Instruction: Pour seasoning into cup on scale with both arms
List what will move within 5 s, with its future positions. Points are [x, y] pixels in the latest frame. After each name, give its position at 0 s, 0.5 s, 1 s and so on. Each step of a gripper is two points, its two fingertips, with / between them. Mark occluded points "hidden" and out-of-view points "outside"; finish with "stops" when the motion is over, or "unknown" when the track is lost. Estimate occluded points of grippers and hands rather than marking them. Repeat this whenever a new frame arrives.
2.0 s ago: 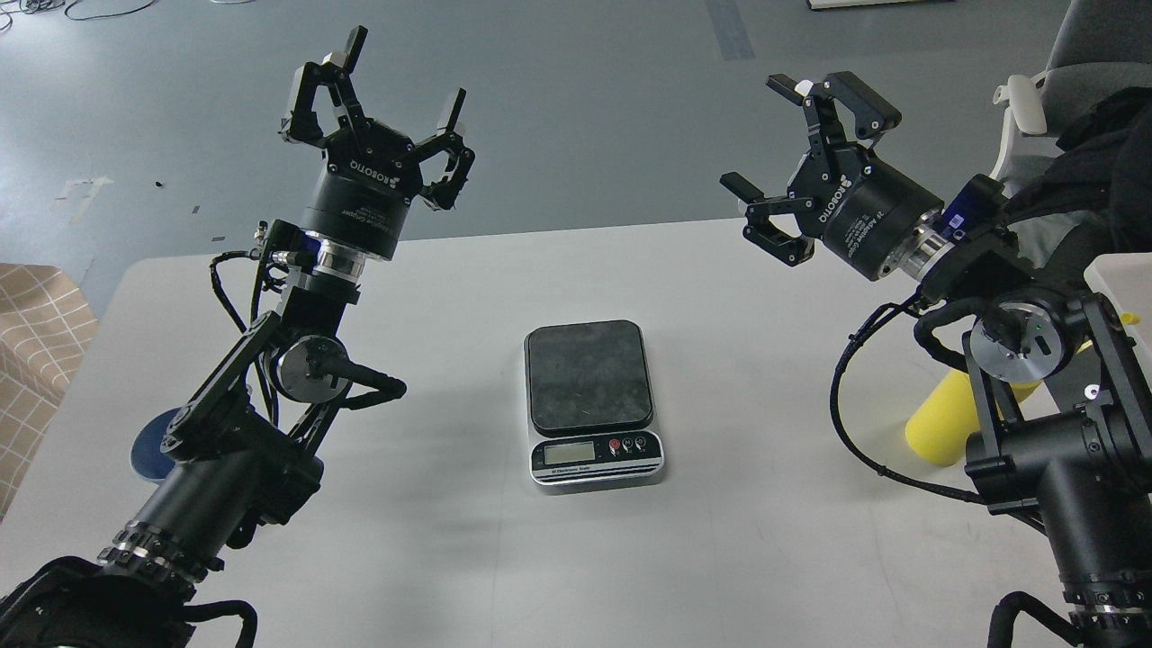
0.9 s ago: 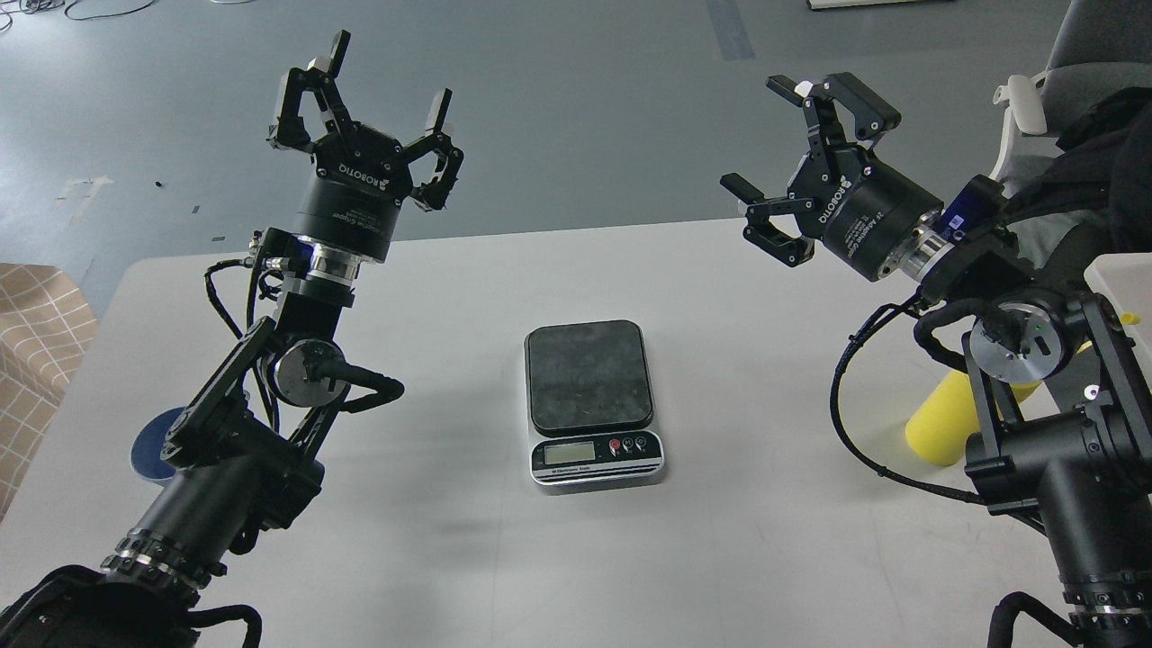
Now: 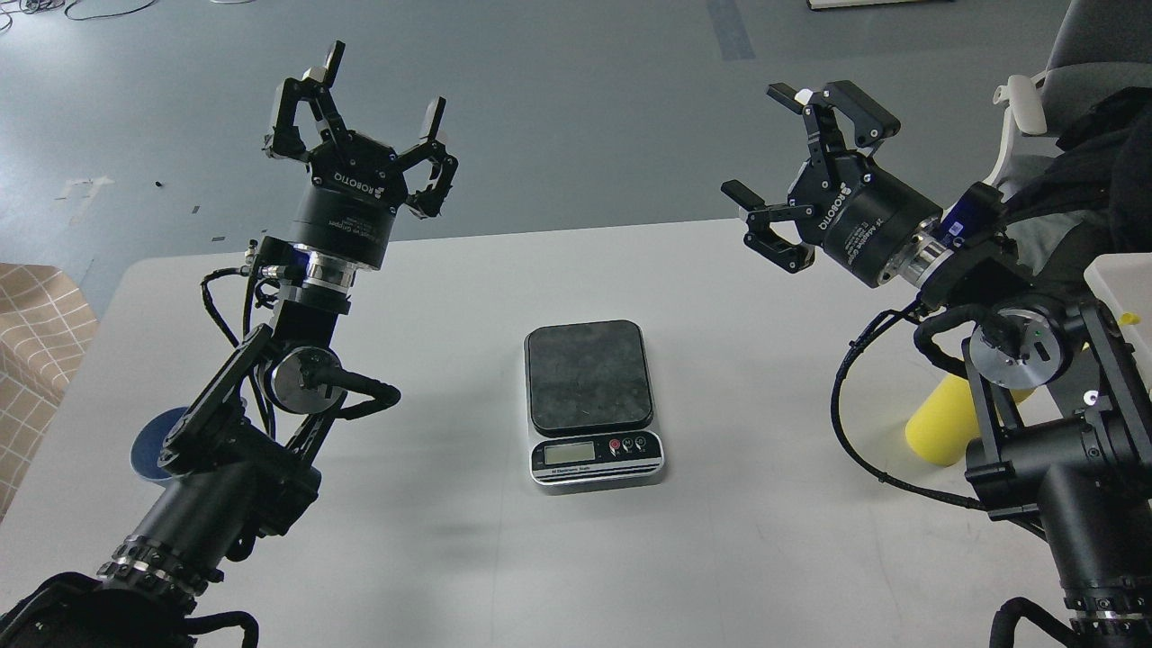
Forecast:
robot's left gripper: [339, 49]/[432, 98] [352, 55]/[442, 106] [349, 60]/[439, 111] [352, 58]/[442, 108] [317, 30]/[407, 89] [258, 6]/[286, 71] [153, 243]/[104, 256] [127, 413]/[60, 412] [143, 414]/[81, 419] [164, 433]/[103, 434] [186, 420]/[153, 419]
robot's right gripper: [776, 90]/[730, 179] [778, 87]/[732, 177] [794, 80]/[743, 169] [820, 59]/[760, 149] [819, 66]/[759, 155] [821, 87]/[763, 174] [823, 101]/[766, 185] [824, 111]/[767, 194] stops

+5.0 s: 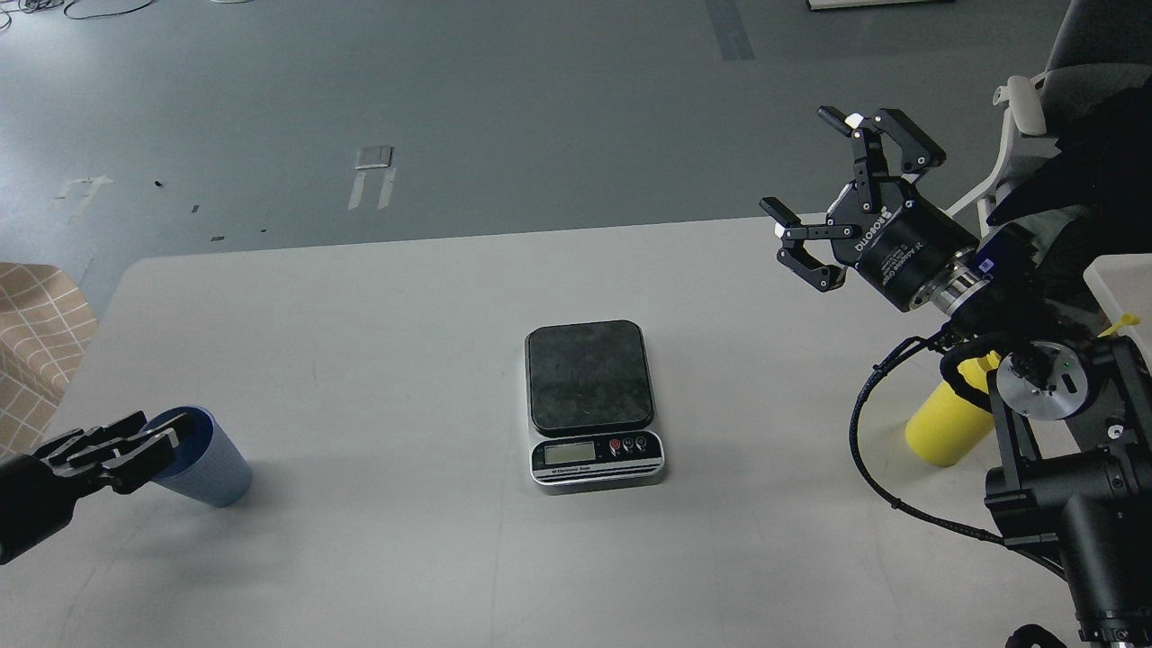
blue ribbed cup: [191, 457] [193, 457] [204, 456] [227, 416] [361, 386] [495, 356] [571, 344] [581, 344] [574, 338] stops
robot's left gripper: [186, 420]/[152, 419] [176, 430]/[160, 428] [174, 439]/[167, 438] [177, 377]/[177, 377] [469, 293]/[468, 293] [563, 307]/[563, 306] [566, 314]/[561, 306] [590, 329]/[555, 282] [609, 302]/[563, 264] [554, 61]/[533, 108] [441, 2]/[478, 76]
robot's right gripper: [827, 113]/[770, 195] [827, 115]/[770, 197] [827, 119]/[770, 201] [826, 123]/[770, 205] [830, 127]/[773, 208] [857, 127]/[796, 207] [857, 130]/[796, 209] [857, 131]/[796, 211] [859, 140]/[798, 219] [870, 132]/[807, 212] [886, 114]/[812, 194]

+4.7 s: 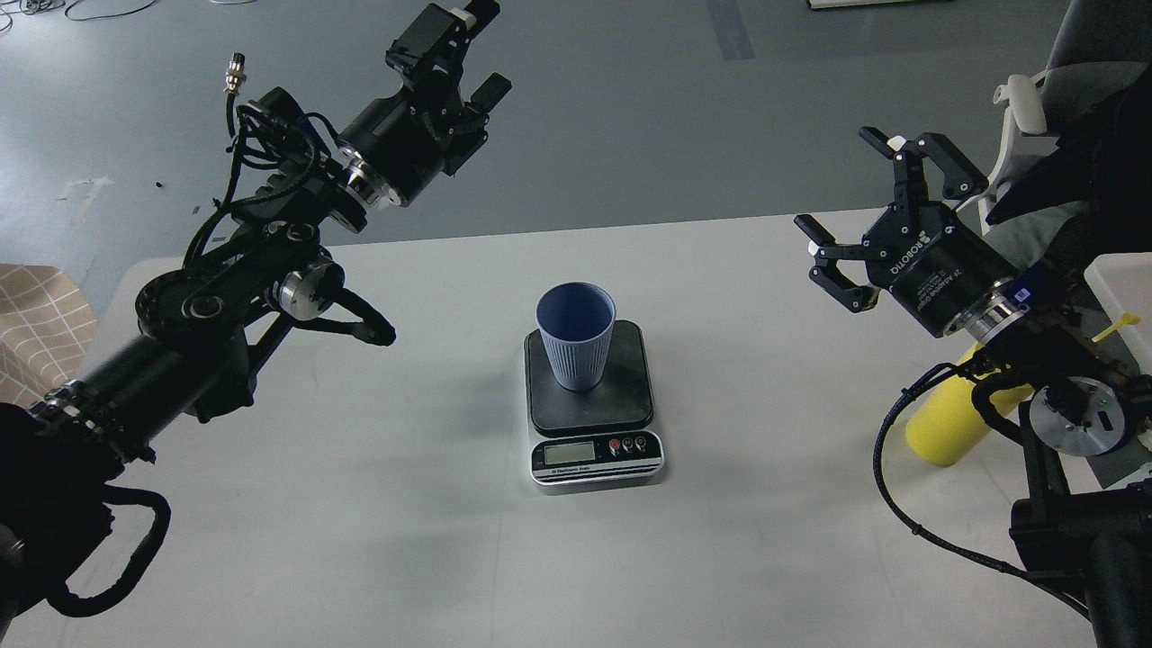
robot's left gripper: [482, 6]/[501, 79] [444, 33]/[482, 104] [466, 50]/[502, 120] [477, 68]/[512, 137] [503, 101]/[531, 167] [518, 108]/[544, 173] stops
robot's right gripper: [868, 133]/[805, 212] [951, 36]/[840, 121] outside outside outside outside/[1070, 365] [1115, 356]/[1006, 377] [1102, 383]/[999, 400] [1039, 396]/[946, 421] [1060, 398]/[965, 419] [1036, 351]/[945, 372]

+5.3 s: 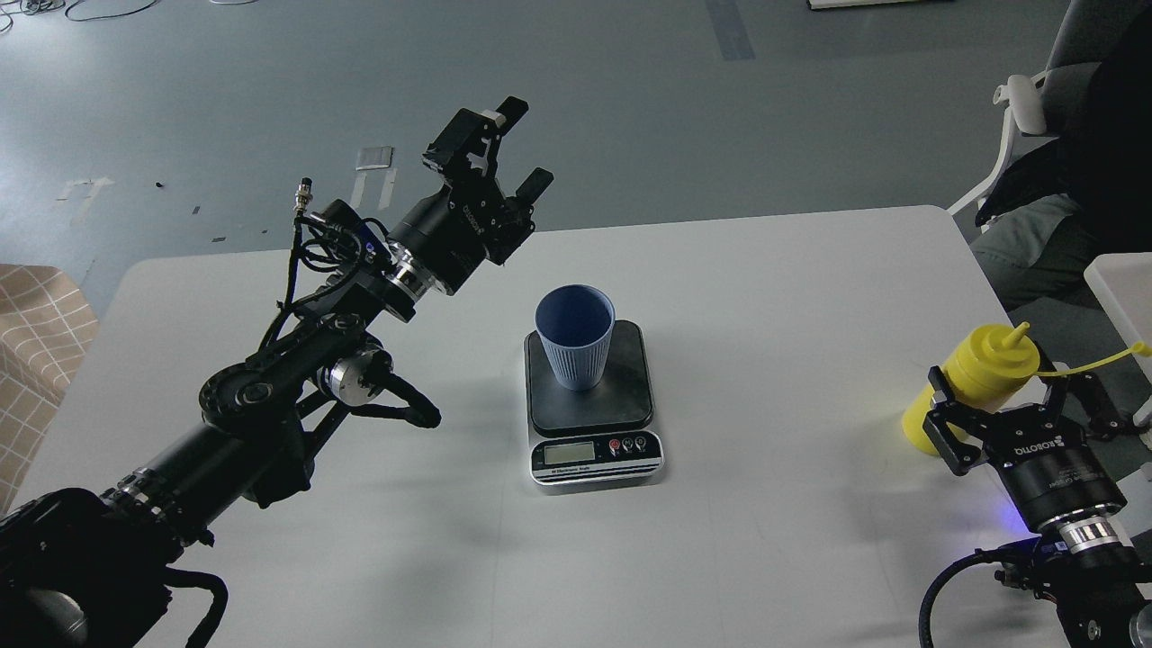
yellow squeeze bottle: [972, 387] [984, 373] [965, 291] [838, 146] [715, 153] [664, 169] [647, 190] [690, 180] [774, 144] [882, 188] [945, 324]
robot's left gripper: [518, 104]/[543, 169] [527, 111]/[549, 175] [513, 104]/[536, 168] [457, 56]/[491, 123] [435, 40]/[474, 108] [439, 40]/[479, 108] [440, 38]/[480, 107] [442, 33]/[483, 102] [441, 33]/[481, 103] [439, 44]/[476, 113] [443, 54]/[478, 122]
robot's right gripper: [1030, 349]/[941, 369] [986, 347]/[984, 347] [972, 224]/[972, 224] [748, 151]/[748, 151] [662, 158]/[662, 158] [623, 175]/[623, 175] [610, 196]/[610, 196] [643, 169]/[643, 169] [728, 88]/[728, 88] [909, 235]/[909, 235] [942, 334]/[942, 334]

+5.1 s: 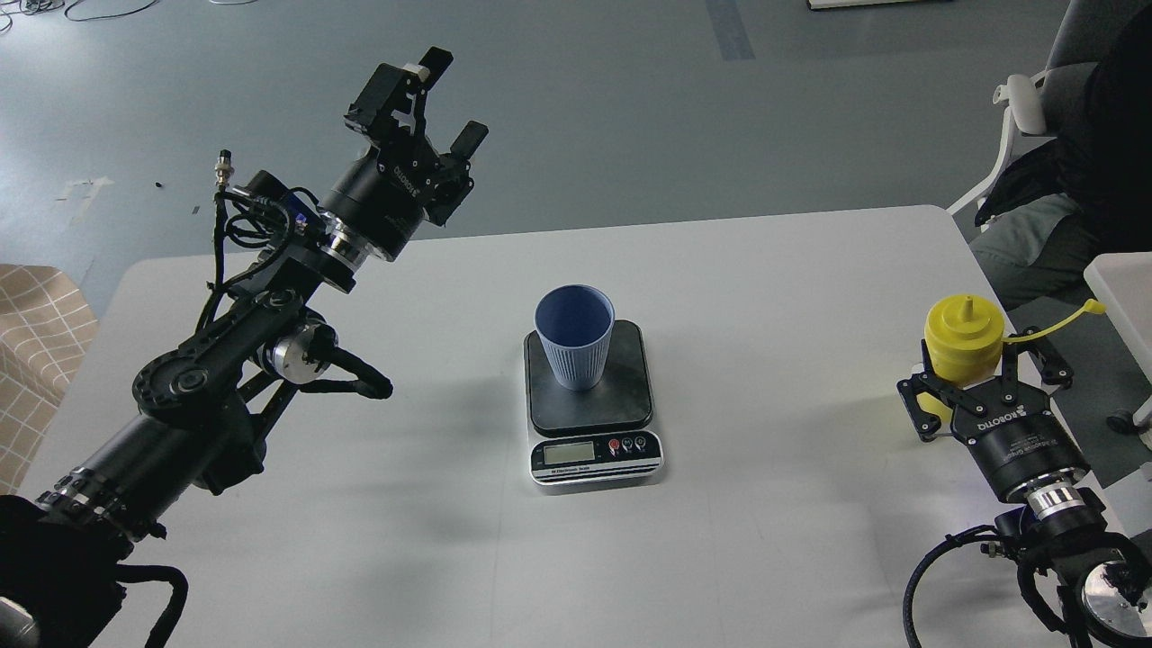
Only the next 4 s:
yellow squeeze bottle: [959, 355] [947, 316] [939, 312] [932, 331] [934, 353] stops
robot's left gripper: [441, 55]/[476, 122] [452, 70]/[484, 136] [476, 106]/[497, 169] [481, 111]/[499, 174] [460, 103]/[481, 167] [461, 101]/[482, 165] [401, 28]/[438, 98] outside/[431, 34] outside/[457, 44]
robot's right gripper: [945, 326]/[945, 326] [931, 254]/[929, 255] [929, 280]/[926, 281] [948, 304]/[897, 313] [973, 360]/[896, 374] [1047, 465]/[960, 476] outside outside outside/[707, 85]

